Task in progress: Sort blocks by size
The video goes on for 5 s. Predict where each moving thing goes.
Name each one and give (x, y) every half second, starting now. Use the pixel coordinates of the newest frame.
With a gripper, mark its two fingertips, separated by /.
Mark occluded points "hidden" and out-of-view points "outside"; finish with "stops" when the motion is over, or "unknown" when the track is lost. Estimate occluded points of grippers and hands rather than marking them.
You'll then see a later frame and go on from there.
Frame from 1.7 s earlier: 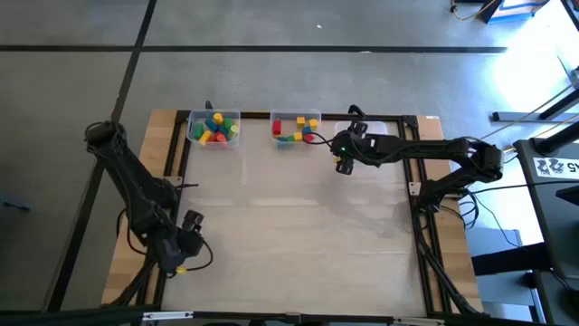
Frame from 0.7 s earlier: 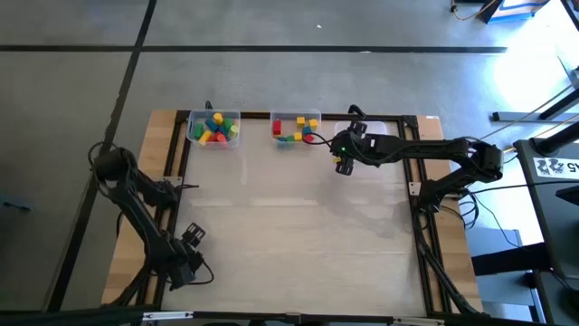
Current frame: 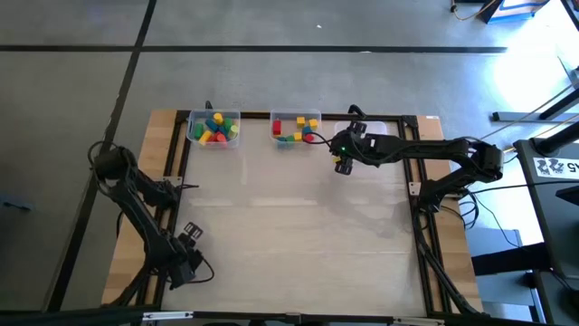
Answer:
yellow block: hidden hidden hidden (242, 212) (257, 207) (265, 207) (271, 206) hidden hidden hidden hidden
robot's left gripper: (185, 245)/(179, 252) (199, 247)/(195, 254) (228, 220)/(228, 229) (247, 209)/(247, 217) (259, 200)/(259, 207) (269, 201)/(269, 208) stops
robot's right gripper: (337, 152)/(342, 135) (323, 167)/(326, 149) (301, 196)/(303, 176) (278, 215)/(279, 195) (266, 218)/(267, 199) (262, 214)/(264, 194) (261, 207)/(263, 190) (262, 207)/(263, 196) stops

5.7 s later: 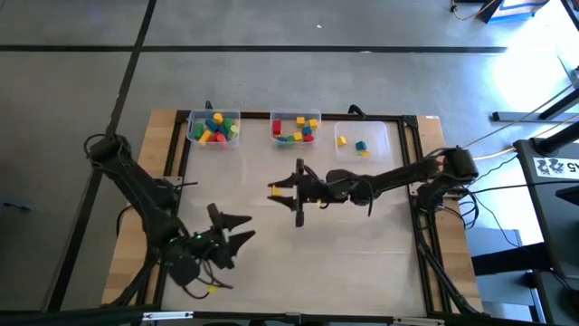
yellow block: (276, 191) hidden hidden hidden (346, 148) stops
robot's left gripper: (253, 216)/(256, 228) (239, 222)/(241, 237) (232, 218)/(235, 231) (232, 217)/(235, 231) (232, 217)/(235, 231) (230, 226)/(231, 240) (201, 253)/(200, 267) (186, 259)/(185, 273) (176, 257)/(175, 270) (171, 254)/(168, 267) (172, 256)/(170, 261)
robot's right gripper: (267, 197)/(267, 188) (293, 159)/(296, 150) (336, 136)/(340, 129) (356, 134)/(360, 128) (358, 141)/(365, 133) (354, 145)/(365, 132) stops

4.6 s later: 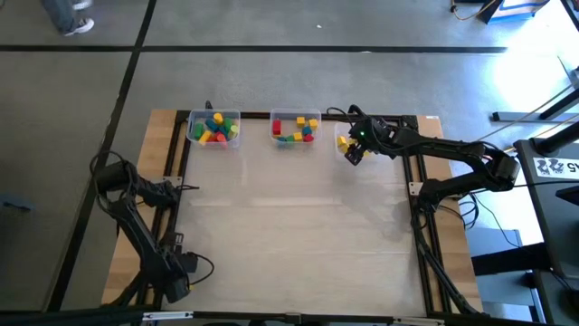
green block: hidden hidden hidden hidden (216, 245) (237, 232) (251, 221) (257, 216) stops
robot's left gripper: (171, 253)/(168, 265) (172, 256)/(171, 260) (178, 257)/(177, 261) (194, 250)/(194, 254) (212, 244)/(212, 248) (236, 230)/(236, 234) (250, 219)/(252, 223) (256, 215)/(258, 219) stops
robot's right gripper: (350, 145)/(361, 132) (350, 145)/(361, 133) (348, 148)/(358, 135) (334, 158)/(342, 143) (309, 180)/(313, 160) (294, 209)/(296, 188) (274, 223)/(276, 206) (260, 222)/(261, 208) (256, 219)/(258, 204) (256, 215)/(257, 206) (256, 214)/(257, 207)

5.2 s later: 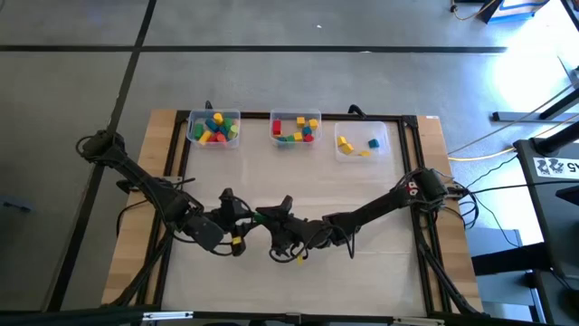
green block: (259, 216) (259, 216) (282, 184) (300, 158) hidden hidden hidden hidden hidden hidden (353, 144)
robot's left gripper: (259, 215)/(261, 221) (245, 210)/(247, 220) (235, 214)/(237, 223) (234, 214)/(236, 223) (234, 214)/(236, 223) (234, 212)/(236, 221) (234, 212)/(237, 221) (234, 212)/(237, 221) (241, 206)/(243, 215) (247, 201)/(249, 210) (244, 196)/(244, 198)
robot's right gripper: (256, 215)/(256, 209) (256, 215)/(256, 209) (269, 195)/(270, 188) (306, 153)/(308, 144) (342, 131)/(344, 122) (353, 137)/(355, 129) (354, 144)/(357, 136) (352, 148)/(356, 135) (325, 157)/(327, 145) (307, 174)/(306, 170) (308, 181)/(308, 180)

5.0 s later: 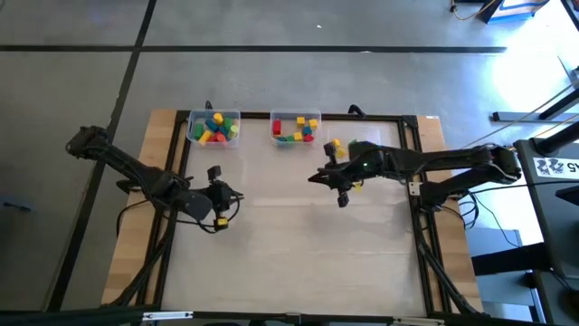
robot's left gripper: (244, 196)/(244, 198) (237, 192)/(237, 193) (229, 190)/(229, 190) (225, 188)/(225, 188) (224, 187)/(224, 187) (224, 187)/(224, 187) (225, 189)/(225, 189) (223, 172)/(223, 172) (222, 157)/(222, 157) (229, 176)/(229, 176) (229, 170)/(229, 170)
robot's right gripper: (308, 181)/(308, 180) (320, 179)/(320, 178) (333, 179)/(333, 179) (349, 179)/(349, 179) (361, 181)/(361, 180) stops

